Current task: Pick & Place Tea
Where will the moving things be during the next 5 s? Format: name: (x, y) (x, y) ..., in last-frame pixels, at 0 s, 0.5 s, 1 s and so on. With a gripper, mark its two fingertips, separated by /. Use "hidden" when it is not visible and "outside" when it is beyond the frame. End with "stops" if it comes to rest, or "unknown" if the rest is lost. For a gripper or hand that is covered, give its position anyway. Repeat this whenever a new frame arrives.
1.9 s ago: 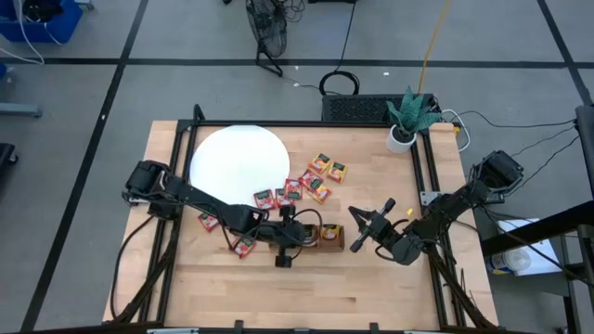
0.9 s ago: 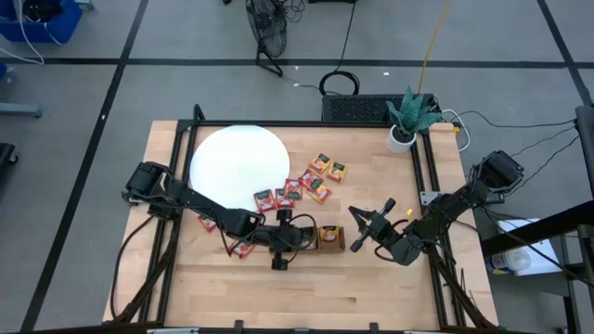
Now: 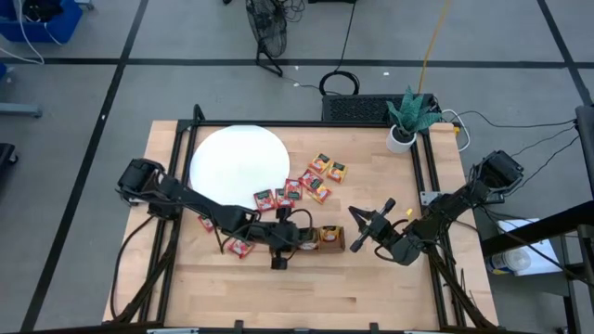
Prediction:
yellow tea packet: (337, 172) hidden hidden hidden hidden (327, 169) (318, 173) (318, 173) (318, 173) (316, 182) (313, 192)
robot's left gripper: (303, 239)/(303, 243) (292, 221)/(292, 226) (276, 170)/(278, 179) (273, 161)/(277, 173) (272, 162)/(275, 174) (284, 161)/(288, 171) (298, 169)/(301, 177) (312, 172)/(316, 180) (312, 168)/(316, 177) (312, 167)/(312, 167) (306, 172)/(306, 172)
robot's right gripper: (348, 207)/(348, 207) (345, 207)/(345, 206) (333, 186)/(339, 175) (334, 183)/(338, 172) (337, 181)/(337, 181) (325, 169)/(325, 169) (312, 180)/(312, 180) (312, 180)/(311, 180) (312, 180)/(312, 180) (312, 182)/(312, 182) (318, 189)/(320, 186)

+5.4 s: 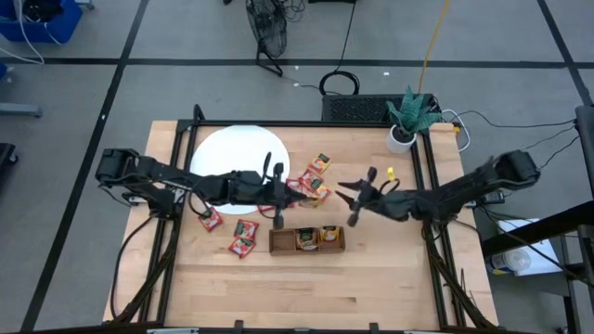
yellow tea packet: (311, 199) (311, 197) (310, 194) (314, 200) (323, 219) (328, 232) (328, 236) (328, 238) hidden hidden hidden
robot's left gripper: (308, 196)/(308, 196) (309, 190)/(309, 190) (309, 190)/(309, 190) (308, 189)/(308, 190) (303, 175)/(304, 179) stops
robot's right gripper: (333, 189)/(336, 183) (320, 196)/(322, 184) (313, 197)/(314, 188) (314, 194)/(314, 194) (328, 226)/(328, 226) (328, 234)/(328, 234) (329, 231)/(330, 230) (326, 229)/(328, 220) (332, 242)/(332, 242) (331, 249)/(331, 249) (332, 239)/(332, 239)

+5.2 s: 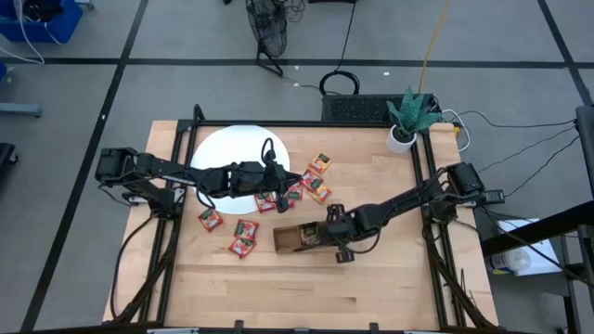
robot's right gripper: (329, 238)/(329, 238) (327, 238)/(327, 238) (324, 206)/(324, 206) (318, 174)/(321, 162) (316, 173)/(320, 163) (319, 168)/(321, 162) (319, 171)/(319, 171) (314, 172)/(314, 164) (317, 174)/(316, 166) (319, 173)/(319, 172) (317, 163)/(317, 163)

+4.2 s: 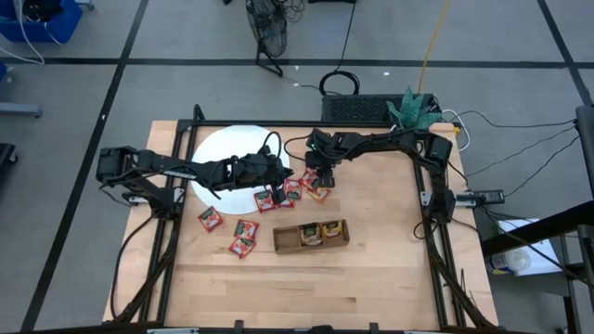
yellow tea packet: hidden hidden hidden (300, 165) (299, 166) (297, 163) (295, 168) (297, 183) (298, 185) (302, 190) (321, 213)
robot's left gripper: (293, 171)/(294, 173) (293, 171)/(294, 172) (292, 162)/(294, 166) (291, 154)/(298, 163) (293, 158)/(298, 165) (298, 164)/(299, 164) (296, 175)/(296, 175) (296, 182)/(296, 182) (296, 184)/(296, 185) (298, 187)/(298, 187) (290, 177)/(291, 181)
robot's right gripper: (316, 174)/(316, 167) (321, 169)/(321, 169) (310, 167)/(310, 167) (302, 173)/(302, 172) (302, 171)/(302, 171) (301, 173)/(301, 172) (311, 190)/(312, 185) (310, 189)/(311, 182) (300, 187)/(301, 178) (300, 181)/(300, 181) (318, 209)/(318, 209)

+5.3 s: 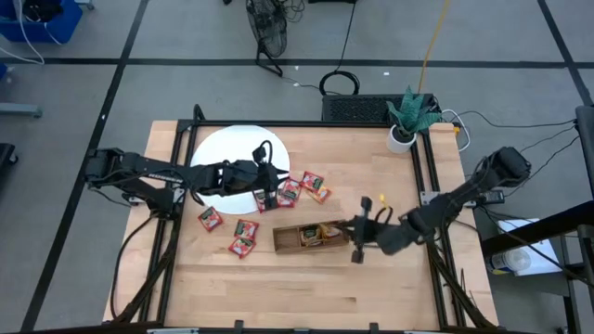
yellow tea packet: (319, 193) (319, 193) (319, 193) (319, 193) (319, 193) (319, 193) (319, 193) (319, 193) hidden hidden (308, 174)
red tea packet: (312, 181) (312, 181) (312, 181) (312, 181) (312, 181) (312, 181) (312, 181) (312, 181) (312, 181) (312, 180) (310, 168)
robot's left gripper: (289, 172)/(290, 176) (289, 170)/(290, 175) (290, 169)/(292, 173) (290, 169)/(292, 173) (290, 169)/(292, 173) (288, 170)/(290, 174) (289, 166)/(290, 171) (282, 157)/(283, 160) stops
robot's right gripper: (333, 225)/(333, 225) (338, 227)/(338, 227) (335, 227)/(335, 227) (331, 229)/(331, 229) (331, 232)/(332, 226) (336, 209)/(339, 200) (334, 183)/(337, 175) (325, 191)/(326, 182) (323, 205)/(322, 192) (332, 199)/(332, 197) (319, 186)/(319, 186)

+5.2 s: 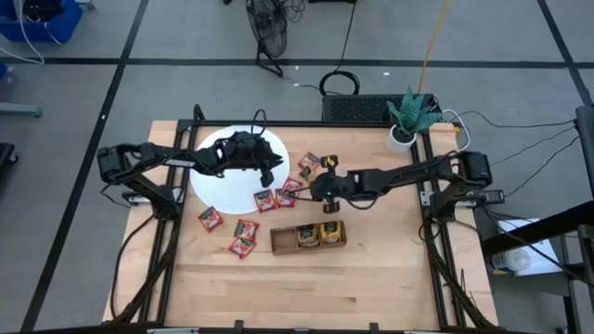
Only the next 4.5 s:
yellow tea packet: (308, 174) (300, 170) (298, 161) (300, 164) (295, 172) (290, 179) (289, 185) (289, 186) (294, 194) (310, 212)
robot's left gripper: (283, 159)/(284, 162) (293, 158)/(295, 164) (295, 160)/(298, 169) (296, 163)/(297, 166) (289, 160)/(289, 160) (287, 180)/(287, 180) (287, 185)/(287, 185) (288, 185)/(288, 185) (288, 187)/(288, 188) (284, 176)/(285, 179)
robot's right gripper: (315, 181)/(315, 181) (307, 173)/(307, 173) (304, 165)/(304, 165) (304, 168)/(304, 168) (305, 180)/(306, 176) (303, 176)/(305, 169) (291, 183)/(293, 174) (292, 191)/(292, 183) (292, 192)/(292, 192) (319, 220)/(319, 220)

